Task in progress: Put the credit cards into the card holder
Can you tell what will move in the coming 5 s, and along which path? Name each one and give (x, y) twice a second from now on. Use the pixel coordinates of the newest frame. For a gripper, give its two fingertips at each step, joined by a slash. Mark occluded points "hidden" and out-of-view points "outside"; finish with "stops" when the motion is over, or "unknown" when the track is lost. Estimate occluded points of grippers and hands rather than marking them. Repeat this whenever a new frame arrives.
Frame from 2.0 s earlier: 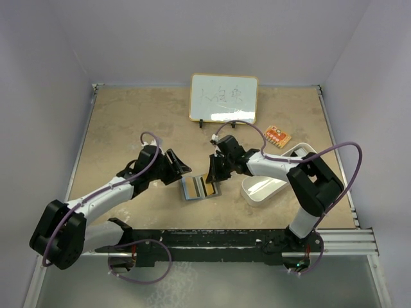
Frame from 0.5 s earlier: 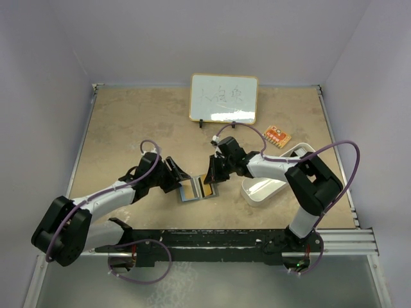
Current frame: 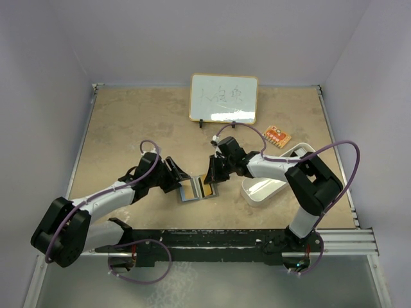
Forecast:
robot's left gripper: (181, 183)/(189, 177) (181, 184)/(189, 177) (183, 182)/(191, 175) (188, 176)/(194, 169) (190, 176)/(196, 169) (190, 178)/(196, 172) (187, 181)/(191, 177) (183, 184)/(187, 181) stops
robot's right gripper: (205, 183)/(205, 183) (205, 183)/(205, 183) (205, 183)/(205, 183) (205, 183)/(205, 183) (199, 184)/(199, 184) (203, 185)/(203, 185) (203, 185)/(203, 185) (205, 185)/(205, 185) (206, 184)/(206, 184) (214, 182)/(214, 182) (216, 169)/(216, 169)

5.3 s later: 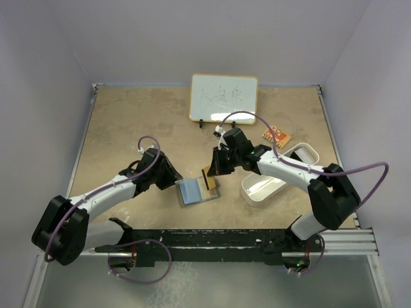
gold card with black stripe: (209, 178) (202, 187) (202, 191) (206, 189) (206, 189) (205, 189) (204, 189) (203, 188) (205, 189) (208, 191) (210, 191)
robot's left gripper: (175, 182)/(181, 177) (178, 184)/(182, 182) (179, 187)/(182, 185) stops
robot's right gripper: (208, 175)/(208, 175) (201, 183)/(201, 183) (201, 187)/(201, 187) (205, 185)/(205, 185) (205, 187)/(205, 187) (204, 186)/(204, 186) (203, 186)/(203, 186) (203, 185)/(203, 185) (205, 182)/(209, 183) (204, 185)/(210, 185) (200, 188)/(206, 188)

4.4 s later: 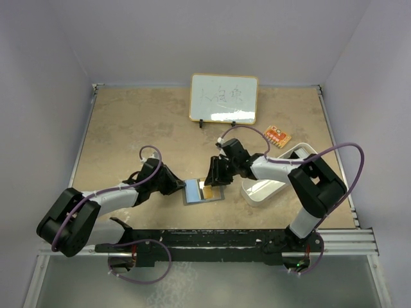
grey card holder with blue sleeves: (204, 191) (204, 191) (203, 192) (202, 193) (195, 194) stops
robot's left gripper: (182, 186)/(184, 184) (182, 186)/(184, 184) (182, 186)/(184, 184) (181, 187)/(184, 185) (170, 185)/(181, 179) (167, 181)/(180, 176) (173, 187)/(185, 182) (172, 196)/(184, 191) (171, 192)/(183, 187) (171, 191)/(183, 186) (174, 188)/(185, 183)
robot's right gripper: (205, 184)/(211, 185) (201, 187)/(207, 188) (198, 188)/(203, 188) (196, 190)/(201, 190) (209, 164)/(215, 162) (247, 152)/(256, 149) (283, 152)/(292, 149) (292, 160)/(300, 156) (298, 156)/(305, 152) (299, 155)/(303, 152) (302, 151)/(302, 150)

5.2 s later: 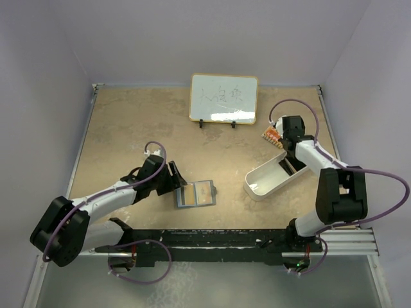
black card: (290, 164) (287, 148) (274, 139) (227, 158) (204, 168) (196, 169) (191, 176) (189, 185) (188, 192) stops
robot's left gripper: (174, 188)/(186, 183) (173, 188)/(185, 183) (175, 173)/(186, 170) (182, 171)/(190, 166) (187, 172)/(190, 165) (192, 166)/(192, 164) (188, 176)/(188, 176) (188, 180)/(188, 180) (186, 188)/(186, 188) stops
robot's right gripper: (302, 150)/(302, 150) (300, 142)/(300, 142) (278, 131)/(278, 131) (226, 156)/(226, 156) (208, 163)/(208, 163) (199, 163)/(199, 163) (200, 174)/(200, 174) (206, 180)/(208, 181) (207, 178)/(210, 178) (209, 185)/(213, 184) (211, 187)/(214, 186)

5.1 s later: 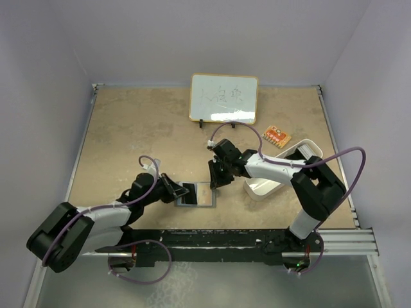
robot's right gripper: (211, 187)/(214, 186) (212, 187)/(216, 187) (211, 187)/(218, 185) (213, 190)/(218, 189) (216, 189)/(216, 189) (217, 183)/(217, 183) (215, 181)/(220, 180) (210, 190)/(219, 188) (219, 192)/(219, 192) (219, 188)/(219, 188) (220, 185)/(220, 185)

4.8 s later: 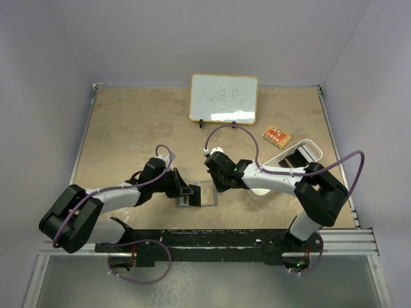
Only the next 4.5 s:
robot's left gripper: (193, 192)/(193, 192) (191, 192)/(191, 191) (191, 190)/(192, 190) (193, 189)/(193, 188) (190, 189)/(193, 187) (184, 188)/(190, 185) (189, 188)/(195, 185) (195, 189)/(201, 185) (190, 188)/(191, 187) (188, 190)/(189, 190)

